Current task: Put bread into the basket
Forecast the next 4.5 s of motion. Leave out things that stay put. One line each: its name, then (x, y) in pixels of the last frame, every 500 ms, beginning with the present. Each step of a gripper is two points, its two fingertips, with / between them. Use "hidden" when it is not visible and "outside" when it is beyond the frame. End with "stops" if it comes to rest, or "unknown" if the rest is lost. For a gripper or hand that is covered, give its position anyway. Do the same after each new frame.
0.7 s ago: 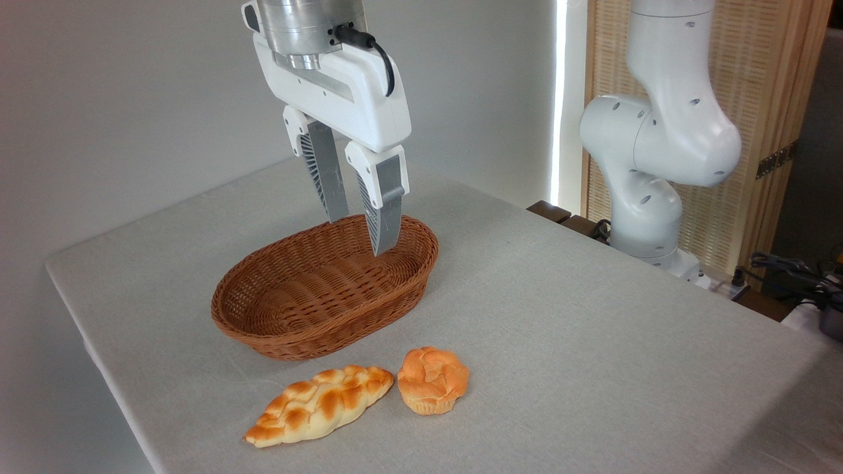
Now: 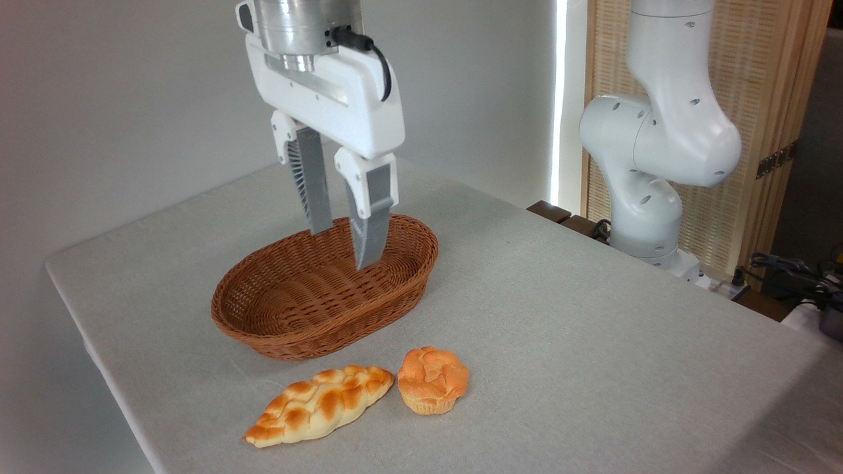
braided bread loaf: (319, 406) (319, 406) (319, 406) (319, 406) (312, 402) (306, 329) (299, 280) (310, 296) stops
robot gripper: (321, 232)/(367, 267) (314, 314)/(355, 351) (310, 374)/(348, 409) (318, 382)/(349, 413) (317, 382)/(338, 403) (310, 305)/(333, 324) (301, 260)/(318, 276) (299, 256)/(324, 277) (306, 244)/(343, 271) (314, 232)/(360, 262)

